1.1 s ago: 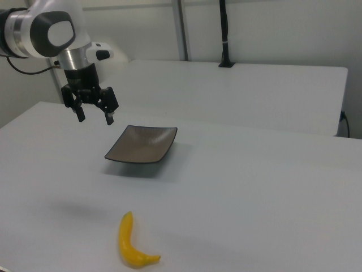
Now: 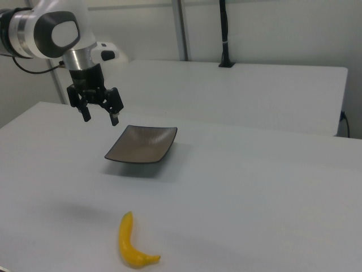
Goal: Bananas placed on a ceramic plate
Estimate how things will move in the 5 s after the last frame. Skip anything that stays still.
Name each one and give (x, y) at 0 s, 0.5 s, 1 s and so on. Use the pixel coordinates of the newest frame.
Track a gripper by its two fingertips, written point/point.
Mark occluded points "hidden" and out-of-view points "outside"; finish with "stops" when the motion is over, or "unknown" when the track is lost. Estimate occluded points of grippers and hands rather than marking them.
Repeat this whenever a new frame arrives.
yellow banana: (130, 247) (130, 247) (130, 247) (130, 247) (130, 247) (130, 247) (130, 247) (129, 248) (129, 246) (125, 215) (122, 182)
gripper: (116, 125)/(90, 121) (118, 127)/(92, 123) (115, 144)/(86, 141) (123, 176)/(88, 177) (133, 200)/(97, 204) (142, 227)/(108, 233) (142, 241)/(108, 246) (135, 248)/(115, 250) (131, 248)/(120, 250) (128, 222)/(117, 223) (124, 176)/(114, 176)

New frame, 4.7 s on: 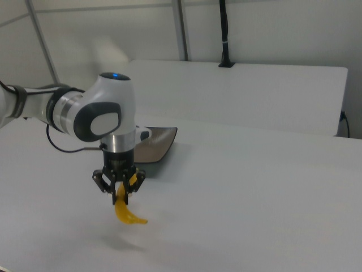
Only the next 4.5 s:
yellow banana: (124, 204) (121, 170) (123, 143) (129, 126) (132, 132) (135, 141) (136, 144) stops
gripper: (127, 204)/(116, 204) (122, 167)/(113, 166) (124, 145)/(116, 143) (130, 131)/(124, 127) (140, 131)/(123, 120) (139, 128)/(121, 119) (128, 134)/(106, 129) (115, 147)/(91, 143) (109, 139)/(84, 135) (120, 135)/(96, 130)

